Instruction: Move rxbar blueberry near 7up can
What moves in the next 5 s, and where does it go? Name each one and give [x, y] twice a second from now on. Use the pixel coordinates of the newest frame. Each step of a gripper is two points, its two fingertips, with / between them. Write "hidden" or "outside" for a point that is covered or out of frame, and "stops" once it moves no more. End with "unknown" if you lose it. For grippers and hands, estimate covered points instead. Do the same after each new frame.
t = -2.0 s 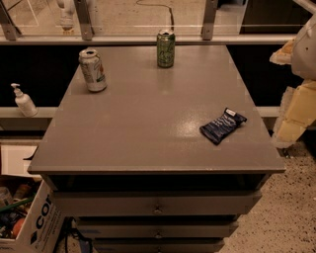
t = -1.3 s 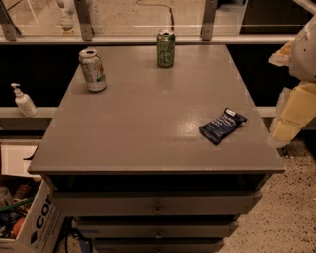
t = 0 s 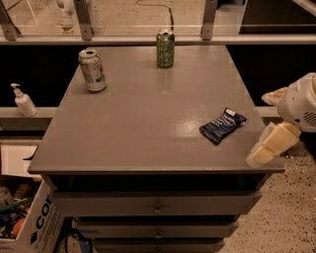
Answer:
dark blue RXBAR snack bar: [223, 126] [223, 126] [223, 126] [223, 126] [223, 126] [223, 126] [223, 126] [221, 127] [214, 130] [214, 126] [212, 121]
robot gripper: [263, 98]/[251, 163] [256, 100]/[243, 159] [254, 95]/[243, 160] [254, 95]/[241, 157] [254, 95]/[239, 154] [251, 96]/[235, 151] [244, 99]/[229, 150] [233, 108]/[222, 143] [225, 117]/[220, 133] [224, 116]/[222, 122] [222, 108]/[221, 114]

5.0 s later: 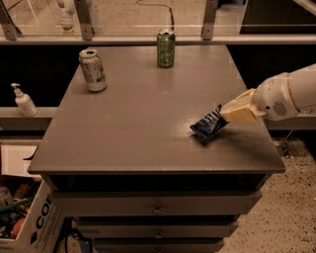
dark blue RXBAR snack bar: [212, 121] [205, 116] [196, 110] [181, 103] [156, 91] [141, 87] [128, 85] [118, 88] [114, 89] [113, 90] [113, 92]
robot gripper: [222, 108]/[221, 114] [215, 103]/[214, 108] [206, 97]/[205, 103] [191, 90]/[190, 96] [165, 80]/[164, 85] [149, 76]/[148, 80] [136, 74]/[134, 79] [126, 76]/[125, 81] [121, 77]/[120, 82] [122, 77]/[118, 84] [124, 77]/[110, 89]

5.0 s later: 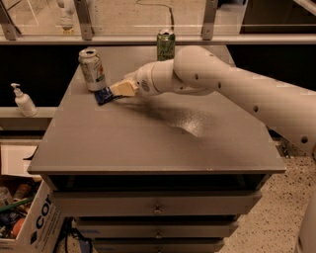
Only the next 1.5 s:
robot gripper: [124, 77]/[110, 89] [142, 74]/[123, 94] [161, 71]/[135, 99] [173, 69]/[143, 103]

